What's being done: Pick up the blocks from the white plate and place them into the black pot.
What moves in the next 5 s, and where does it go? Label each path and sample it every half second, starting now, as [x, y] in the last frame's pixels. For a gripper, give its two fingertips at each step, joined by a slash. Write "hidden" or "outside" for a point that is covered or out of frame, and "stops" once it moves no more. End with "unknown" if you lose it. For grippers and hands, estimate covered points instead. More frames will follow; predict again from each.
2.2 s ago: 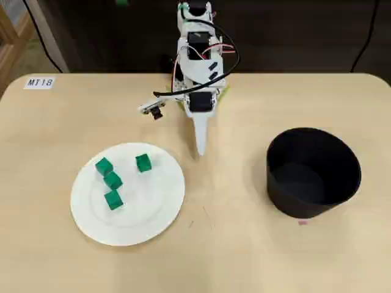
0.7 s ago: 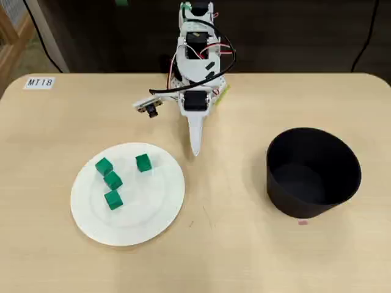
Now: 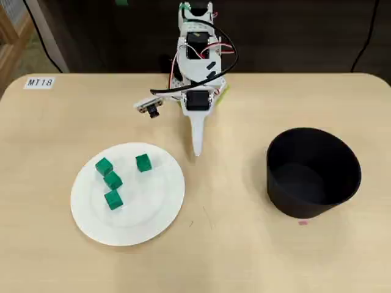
green cube: [113, 181] [113, 181] [113, 181] [113, 181] [113, 181] [113, 181] [112, 181] [105, 171] [185, 151] [321, 150] [313, 163]
gripper: [197, 154]/[197, 154] [194, 150]/[194, 150] [169, 133]/[169, 133] [133, 136]/[133, 136] [126, 143]/[99, 159] [121, 168]/[98, 183] [117, 180]/[98, 193] [109, 183]/[101, 188] [199, 165]/[198, 167] [333, 155]/[342, 155] [309, 167]/[317, 169]

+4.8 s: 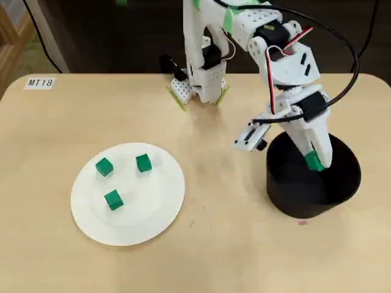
green cube: [315, 161] [309, 167] [314, 179] stops
green cube: [114, 200] [114, 200] [114, 200] [114, 200] [114, 200] [114, 200] [114, 200] [113, 200] [127, 194] [219, 153] [320, 148]
gripper: [317, 164]/[325, 166] [303, 163]/[311, 166] [301, 154]/[302, 155] [149, 173]/[149, 173] [117, 182]/[117, 182] [131, 169]/[110, 183] [130, 176]/[103, 195] [128, 187]/[105, 203] [104, 203]/[94, 209] [226, 158]/[225, 156] [321, 149]/[328, 148]

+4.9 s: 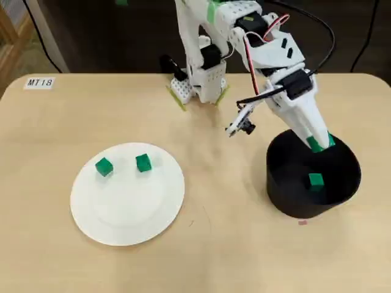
green cube: [321, 141] [317, 174] [309, 203] [304, 204] stops
green cube: [104, 167] [104, 167] [104, 167] [104, 167] [104, 167] [104, 167] [104, 167] [104, 167] [104, 165] [170, 170] [306, 148]
gripper: [318, 149]/[325, 148] [318, 156]/[328, 155] [289, 157]/[289, 157] [163, 146]/[163, 146] [132, 153]/[132, 153] [113, 153]/[98, 161] [118, 158]/[92, 176] [117, 158]/[94, 175] [109, 165]/[101, 170] [180, 179]/[175, 180] [314, 151]/[319, 152]

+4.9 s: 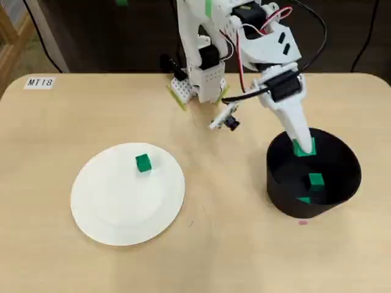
green cube: [304, 146] [312, 154] [320, 188] [320, 195] stops
green cube: [144, 163] [144, 163] [144, 163] [144, 163] [144, 163] [144, 163] [144, 163] [144, 163] [146, 163] [126, 173] [191, 159]
gripper: [305, 151]/[309, 153] [315, 159]/[320, 160] [313, 159]/[319, 160] [232, 158]/[232, 158] [159, 139]/[159, 139] [144, 134]/[142, 134] [145, 145]/[119, 153] [154, 147]/[129, 158] [154, 153]/[137, 161] [139, 168]/[130, 173] [187, 165]/[184, 163]

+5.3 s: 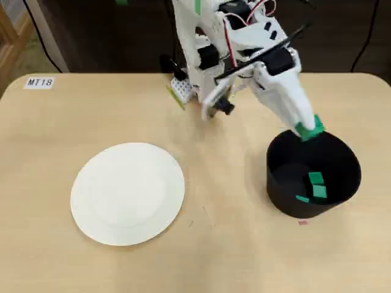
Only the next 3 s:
green cube: [316, 181] [316, 181] [313, 177] [311, 173] stops
green cube: [310, 127] [318, 137] [305, 158] [292, 179] [287, 187] stops
gripper: [303, 138]/[309, 134] [315, 145]/[320, 142] [306, 149]/[323, 141] [224, 151]/[224, 151] [198, 153]/[198, 153] stops

